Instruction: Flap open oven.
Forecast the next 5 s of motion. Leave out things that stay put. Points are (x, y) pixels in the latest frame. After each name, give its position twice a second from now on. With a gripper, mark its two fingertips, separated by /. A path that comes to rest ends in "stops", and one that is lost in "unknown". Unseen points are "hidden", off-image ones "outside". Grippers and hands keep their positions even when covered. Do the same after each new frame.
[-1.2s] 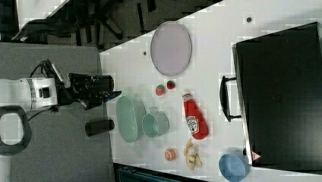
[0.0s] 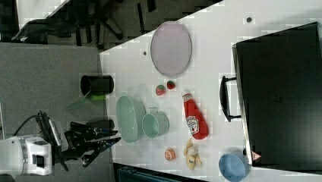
oven door with black handle: (240, 98) (240, 98) (240, 98) (240, 98) (240, 98) (240, 98) (240, 98) (235, 97) (231, 97) (226, 97) (227, 97)
robot gripper: (118, 132)/(121, 138) (141, 124)/(145, 129) (164, 117)/(169, 120) (195, 109)/(200, 112) (223, 104)/(227, 106) (230, 102)/(233, 104) (237, 101)/(239, 102) (231, 100)/(233, 102) (222, 100)/(224, 101) (214, 100)/(216, 101) (215, 101)/(217, 102)

